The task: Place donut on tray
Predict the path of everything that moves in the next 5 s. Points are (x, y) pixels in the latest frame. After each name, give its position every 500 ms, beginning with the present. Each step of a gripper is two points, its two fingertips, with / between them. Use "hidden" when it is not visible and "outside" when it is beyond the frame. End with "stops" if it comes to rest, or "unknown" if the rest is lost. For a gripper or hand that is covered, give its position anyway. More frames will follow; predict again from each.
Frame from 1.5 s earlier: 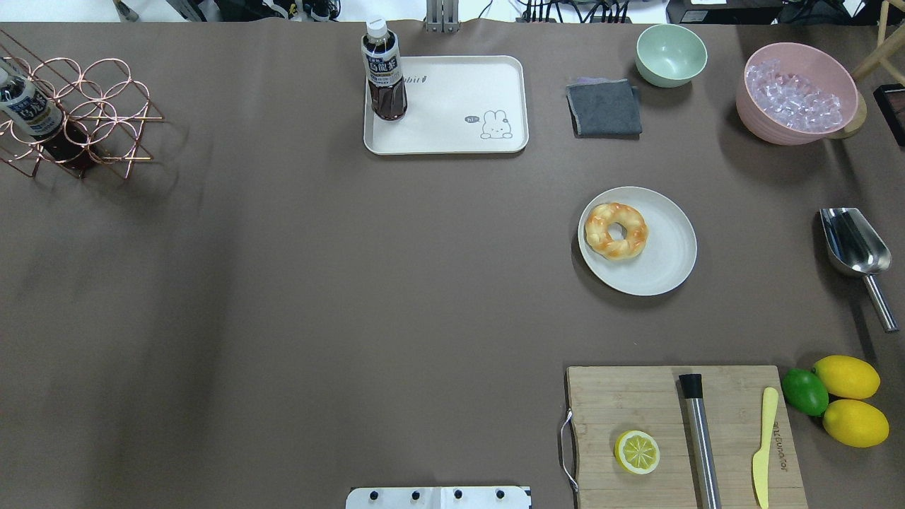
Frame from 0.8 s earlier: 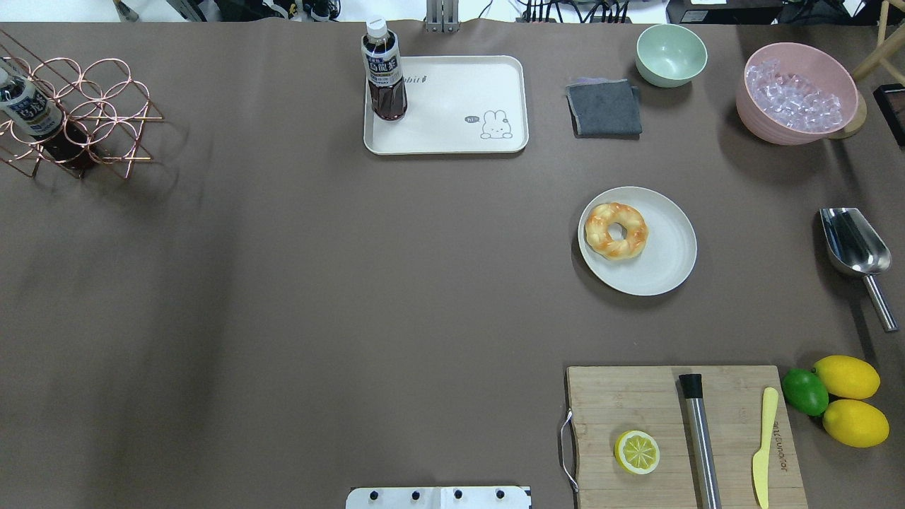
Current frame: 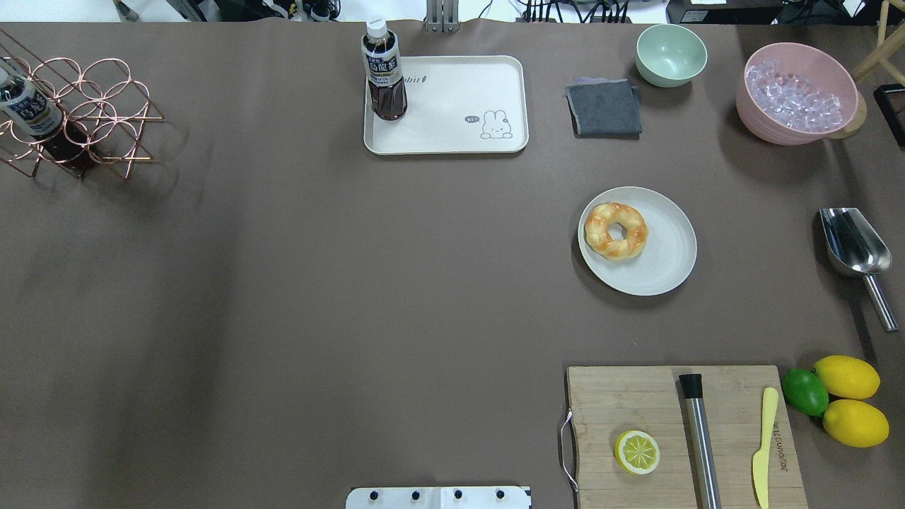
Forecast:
round white plate: (638, 240) (638, 240) (638, 240) (638, 240) (638, 240) (638, 240) (638, 240) (632, 236) (622, 230) (606, 212) (568, 162)
golden ring donut: (617, 232) (617, 232) (617, 232) (617, 232) (617, 232) (617, 232) (617, 232) (611, 228) (601, 221) (586, 204) (551, 153)
robot's right gripper: outside outside outside (887, 178)/outside (751, 193)/(803, 197) (696, 217)/(742, 226) (680, 229)/(720, 238) (669, 239)/(696, 247) (676, 243)/(678, 244) (667, 225)/(669, 225) (618, 175)/(620, 177)

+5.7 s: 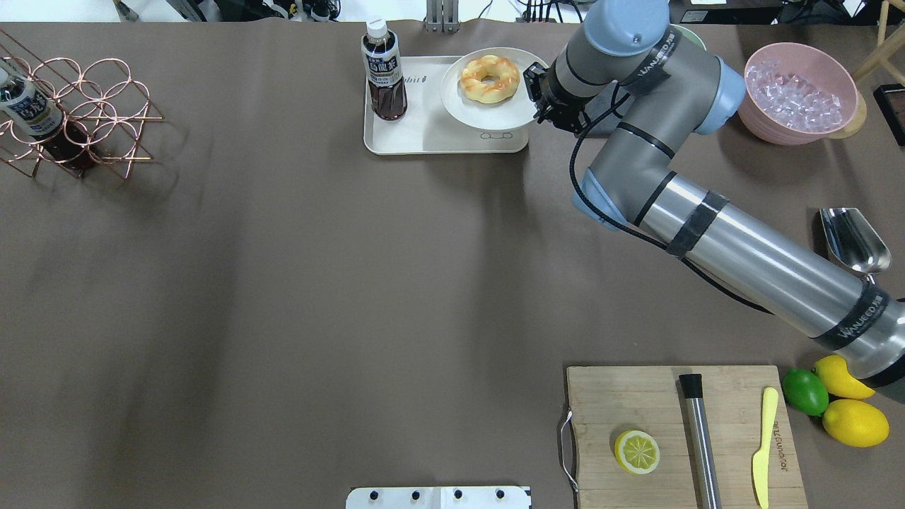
round white plate: (496, 89) (484, 93) (472, 97) stops
golden ring donut: (489, 79) (479, 82) (468, 84) stops
robot's right gripper: (539, 117)/(540, 119) (512, 124)/(514, 126) (501, 123)/(503, 125) (492, 111)/(511, 133) (513, 112)/(550, 144) (626, 137)/(670, 164) (796, 167)/(849, 184) outside outside outside outside

